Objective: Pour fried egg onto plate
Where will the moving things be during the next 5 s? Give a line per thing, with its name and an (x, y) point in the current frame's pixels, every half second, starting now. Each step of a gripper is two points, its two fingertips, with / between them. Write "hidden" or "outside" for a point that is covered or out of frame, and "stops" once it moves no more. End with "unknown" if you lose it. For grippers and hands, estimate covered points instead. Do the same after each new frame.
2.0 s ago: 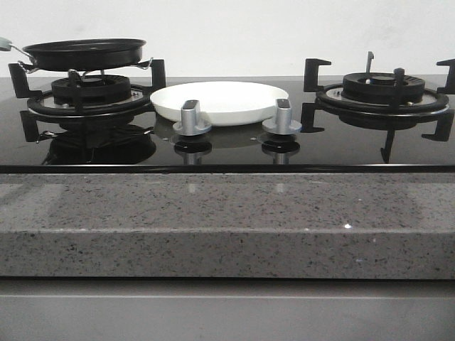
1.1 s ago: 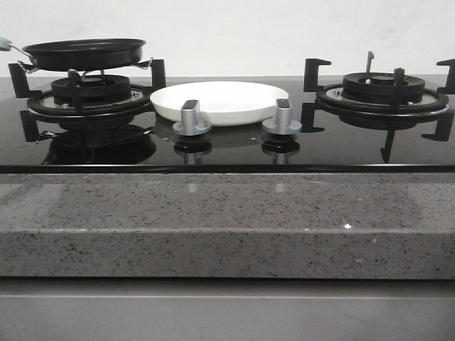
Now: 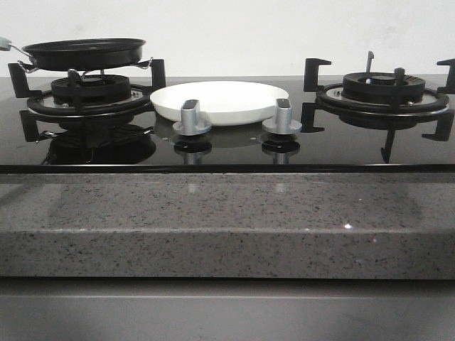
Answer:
robot's right gripper: outside outside outside outside outside outside outside/(390, 1) (308, 34)/(337, 40) (298, 66)/(319, 71) (280, 79)/(300, 85) (282, 80)/(294, 85)

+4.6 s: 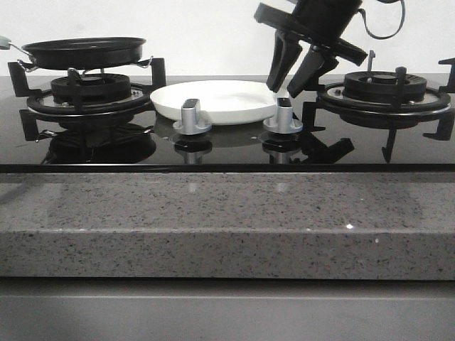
white plate: (219, 103) (220, 102) (220, 100) (221, 99) (231, 44) (238, 6) (231, 36) (225, 66) (222, 78) stops
robot's right gripper: (280, 82)/(298, 88) (282, 80)/(294, 85) (280, 92)/(293, 96) (285, 93)/(287, 94) (293, 44)/(295, 45) outside (312, 59)/(314, 59) stops

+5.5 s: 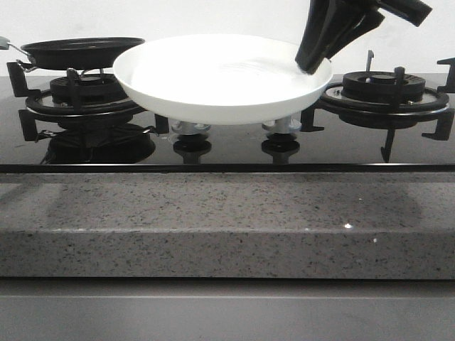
black frying pan: (84, 55) (84, 55) (84, 55) (84, 54) (86, 48) (88, 32) (91, 0) hidden hidden (204, 0) (173, 0)
fried egg: hidden hidden hidden hidden hidden (95, 35) hidden hidden hidden (213, 26) (228, 58)

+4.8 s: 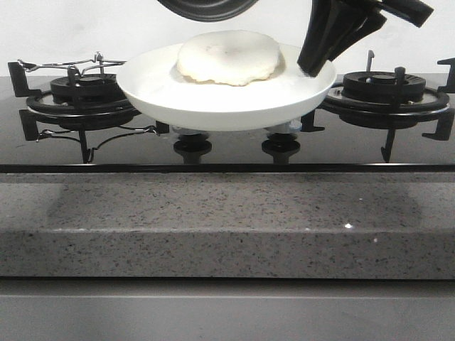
black frying pan: (206, 0) (122, 0) (61, 21) (68, 47) (75, 50) (75, 53) stops

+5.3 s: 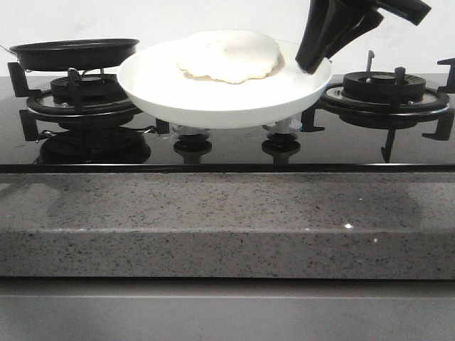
white plate: (225, 82) (221, 36) (233, 72) (238, 99) (235, 103) stops
fried egg: (227, 56) (228, 15) (238, 56) (243, 85) (240, 92) stops
robot's right gripper: (312, 58)/(314, 59) (300, 23)/(302, 23) (305, 68)/(307, 69) (298, 72)/(312, 75) (317, 20)/(335, 24) outside outside outside outside stops

